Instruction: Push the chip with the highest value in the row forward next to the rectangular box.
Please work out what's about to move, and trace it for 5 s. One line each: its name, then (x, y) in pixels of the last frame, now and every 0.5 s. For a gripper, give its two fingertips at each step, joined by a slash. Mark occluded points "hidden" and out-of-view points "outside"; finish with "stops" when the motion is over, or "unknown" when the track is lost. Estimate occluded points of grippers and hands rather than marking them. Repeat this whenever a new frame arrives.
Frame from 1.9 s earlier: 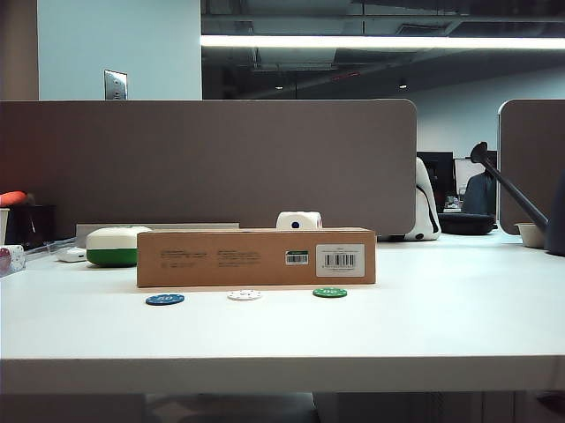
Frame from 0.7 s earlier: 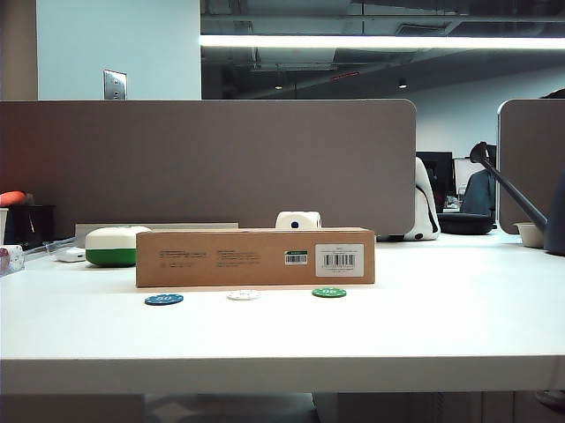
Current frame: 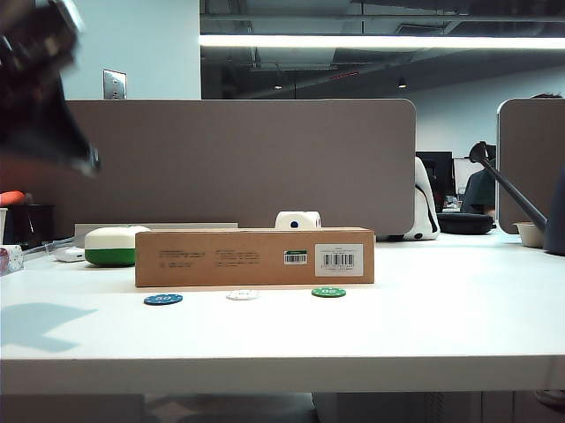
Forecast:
robot's left gripper: (95, 158)/(95, 158) (128, 201)/(128, 201) (99, 201)/(99, 201) (103, 195)/(103, 195) (106, 190)/(106, 190) (105, 191)/(105, 191) (74, 208)/(74, 208) (63, 209)/(63, 209) (62, 209)/(62, 209) (47, 206)/(47, 206) (48, 217)/(48, 217)
robot's right gripper: outside outside outside outside outside (276, 149)/(276, 149) (176, 258)/(176, 258) (162, 281)/(162, 281) (162, 284)/(162, 284) (154, 303)/(154, 303) (152, 302)/(152, 302)

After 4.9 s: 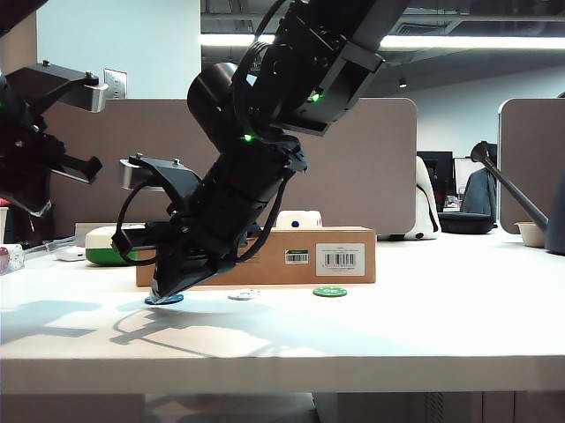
blue poker chip: (164, 300) (167, 298) (170, 296) (175, 293) (177, 291) (179, 291) (184, 289) stops
robot's left gripper: (45, 211)/(45, 211) (70, 242)/(70, 242) (83, 210)/(83, 210) (75, 202)/(75, 202) (76, 205)/(76, 205) stops
robot's right gripper: (152, 298)/(152, 298) (154, 303)/(154, 303) (164, 299)/(164, 299) (167, 297)/(167, 297) (160, 296)/(160, 296) (166, 298)/(166, 298) (179, 296)/(179, 296) (183, 295)/(183, 295) (185, 295)/(185, 295) (187, 205)/(187, 205) outside

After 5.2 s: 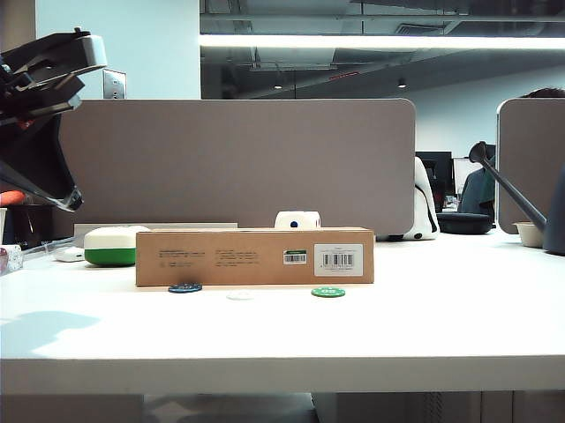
robot's left gripper: (79, 205)/(79, 205) (80, 205)/(80, 205) (80, 205)/(80, 205) (11, 80)/(11, 80) outside outside outside outside outside outside outside

